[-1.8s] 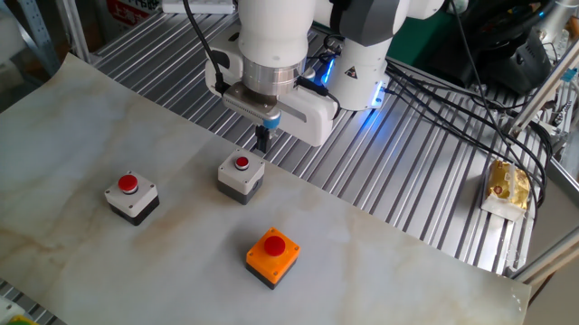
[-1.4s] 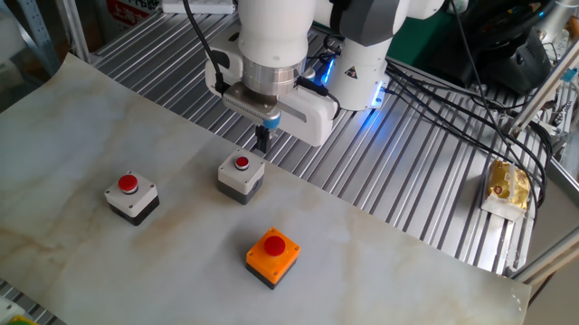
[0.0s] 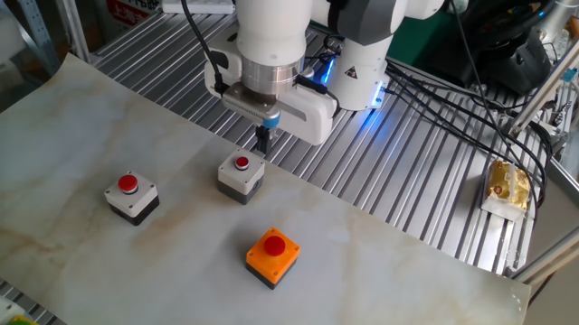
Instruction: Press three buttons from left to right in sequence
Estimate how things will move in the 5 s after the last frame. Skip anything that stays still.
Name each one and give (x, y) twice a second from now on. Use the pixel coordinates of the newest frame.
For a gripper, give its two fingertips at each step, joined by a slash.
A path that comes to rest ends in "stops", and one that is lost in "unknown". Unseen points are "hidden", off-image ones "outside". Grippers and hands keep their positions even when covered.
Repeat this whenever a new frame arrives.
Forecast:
gripper: (264, 150)/(264, 150) (261, 152)/(261, 152) (252, 155)/(252, 155) (236, 159)/(236, 159) (217, 161)/(217, 161) (207, 159)/(207, 159) (187, 157)/(187, 157) (182, 165)/(182, 165) (183, 167)/(183, 167) (185, 168)/(185, 168) (186, 175)/(186, 175)

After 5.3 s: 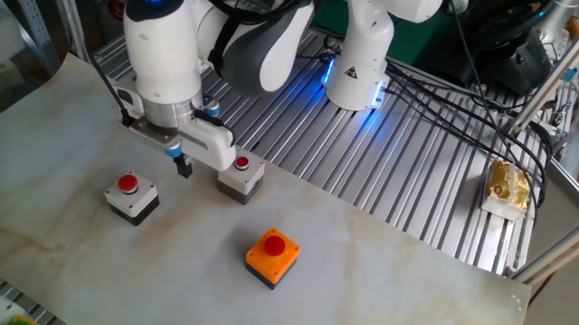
gripper: (186, 175)/(186, 175) (187, 174)/(187, 174) (184, 173)/(184, 173) (185, 174)/(185, 174) (185, 174)/(185, 174) (183, 176)/(183, 176) (171, 176)/(171, 176) (165, 176)/(165, 176) (161, 177)/(161, 177) (152, 174)/(152, 174) (146, 175)/(146, 175)

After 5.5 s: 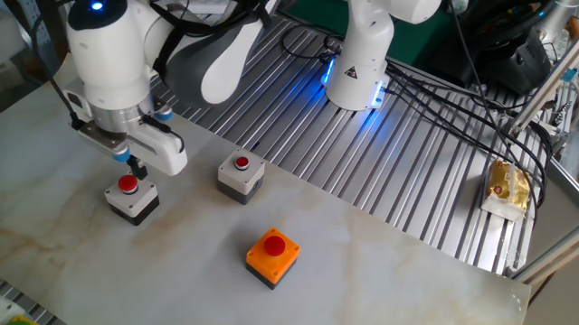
gripper: (139, 177)/(139, 177) (129, 179)/(129, 179) (120, 180)/(120, 180) (116, 180)/(116, 180) stops

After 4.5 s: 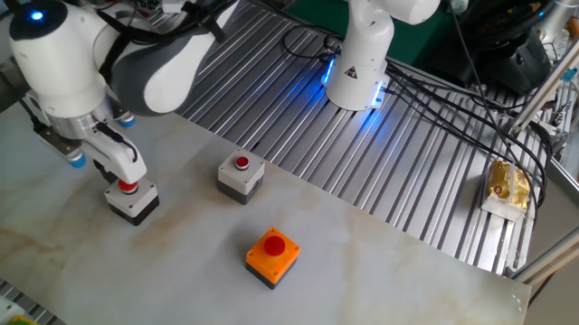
gripper: (113, 180)/(113, 180) (113, 179)/(113, 179) (116, 178)/(116, 178) (122, 176)/(122, 176) (122, 178)/(122, 178) (124, 181)/(124, 181) (125, 180)/(125, 180) (125, 180)/(125, 180) (126, 180)/(126, 180) (125, 182)/(125, 182) (124, 185)/(124, 185)

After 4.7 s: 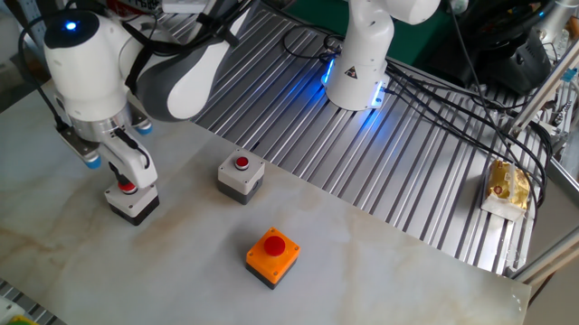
gripper: (125, 182)/(125, 182) (122, 187)/(122, 187) (124, 186)/(124, 186) (125, 177)/(125, 177) (128, 156)/(128, 156) (143, 155)/(143, 155) (152, 153)/(152, 153) (162, 150)/(162, 150) (172, 149)/(172, 149) (187, 147)/(187, 147) (189, 148)/(189, 148)

